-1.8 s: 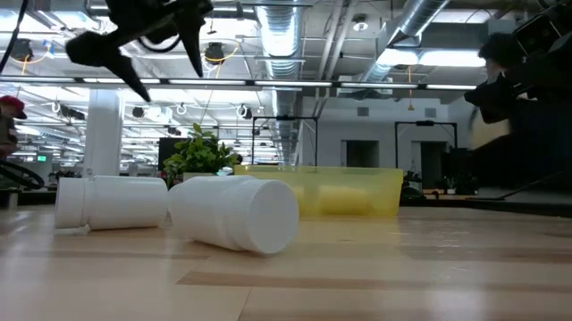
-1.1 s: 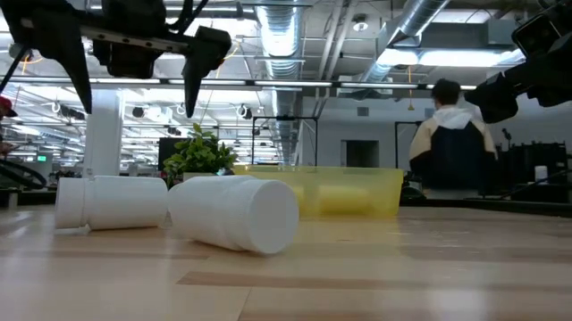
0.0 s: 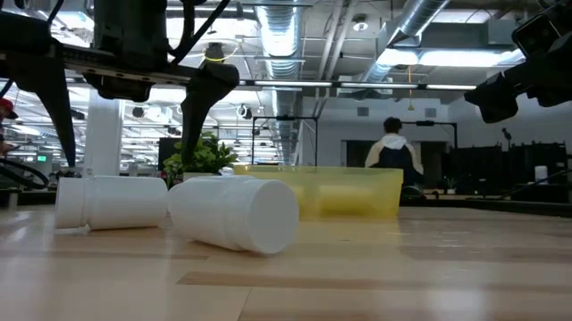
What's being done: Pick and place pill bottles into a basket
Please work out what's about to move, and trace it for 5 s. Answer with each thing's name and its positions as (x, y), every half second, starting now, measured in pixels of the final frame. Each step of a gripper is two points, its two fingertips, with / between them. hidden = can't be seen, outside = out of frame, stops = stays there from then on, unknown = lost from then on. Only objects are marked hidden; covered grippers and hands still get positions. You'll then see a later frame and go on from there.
white pill bottle: (112, 202) (112, 202) (112, 202) (112, 202) (112, 202) (114, 202) (122, 199) (146, 171) (175, 117) (211, 109) (253, 121)
robot's left gripper: (81, 170)/(187, 167) (58, 167)/(174, 167) (58, 175)/(174, 174) (52, 200)/(172, 196) (52, 217)/(171, 210) (65, 216)/(169, 211) (74, 215)/(171, 210) (108, 182)/(194, 183) (149, 117)/(215, 123) (191, 116)/(241, 115) (236, 129)/(276, 123)

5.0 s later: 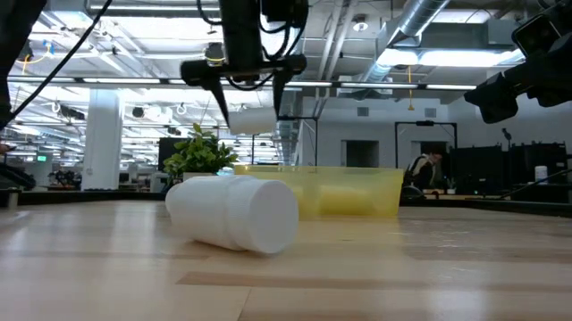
white pill bottle: (253, 121) (268, 130) (279, 147) (279, 160) (277, 166) (278, 167) hidden hidden hidden hidden hidden
robot's left gripper: (236, 129)/(276, 123) (253, 139)/(286, 131) (268, 151)/(303, 152) (260, 160)/(297, 163) (257, 170)/(295, 173) (260, 170)/(297, 173) (255, 169)/(298, 173) (250, 156)/(295, 161) (263, 103)/(297, 99) (161, 96)/(176, 92) (140, 121)/(114, 116)

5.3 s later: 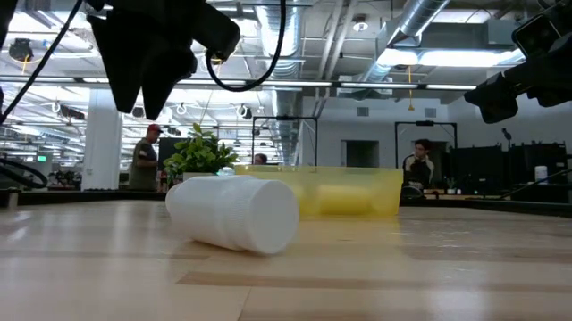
robot's left gripper: (152, 122)/(127, 116) (136, 90)/(115, 71) (153, 124)/(133, 111) (182, 140)/(164, 130) (192, 144)/(173, 134) (196, 151)/(173, 142) (194, 177)/(170, 173) (199, 169)/(172, 164) (196, 170)/(169, 162) (195, 170)/(168, 164) (203, 170)/(179, 164)

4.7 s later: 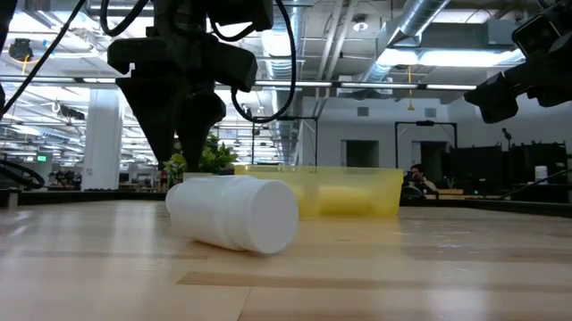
white pill bottle: (195, 202) (195, 202) (181, 201) (160, 198) (164, 197) (184, 197) (190, 197) (192, 197) (192, 197) (187, 176) (221, 139)
robot's left gripper: (199, 170)/(172, 164) (204, 170)/(178, 163) (201, 188)/(176, 185) (203, 188)/(180, 185) (196, 184)/(176, 190) (201, 182)/(190, 192) (199, 196)/(188, 203) (198, 198)/(189, 205) (192, 200)/(189, 203) (173, 190)/(169, 193) (222, 135)/(226, 135)

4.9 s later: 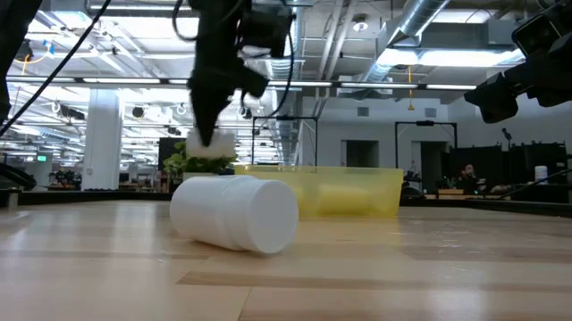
white pill bottle: (211, 144) (261, 119) (288, 128) (309, 160) (306, 172) hidden hidden hidden hidden hidden hidden
robot's left gripper: (208, 147)/(208, 148) (268, 109)/(283, 106) (288, 130)/(304, 126) (307, 162)/(325, 157) (300, 174)/(321, 169) (295, 175)/(328, 168) (260, 170)/(296, 164) (209, 132)/(255, 139) (188, 62)/(251, 65) (208, 56)/(272, 63) (224, 73)/(275, 82)

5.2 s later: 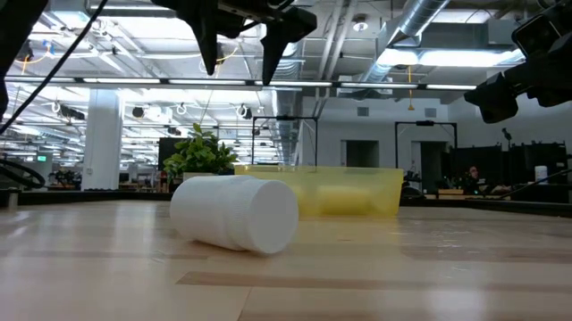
robot's left gripper: (215, 77)/(265, 86) (209, 82)/(259, 90) (241, 98)/(283, 106) (240, 123)/(280, 129) (234, 141)/(277, 152) (224, 118)/(271, 129) (178, 94)/(224, 105) (85, 84)/(136, 96) (260, 108)/(288, 105) (226, 136)/(269, 138) (227, 168)/(274, 165)

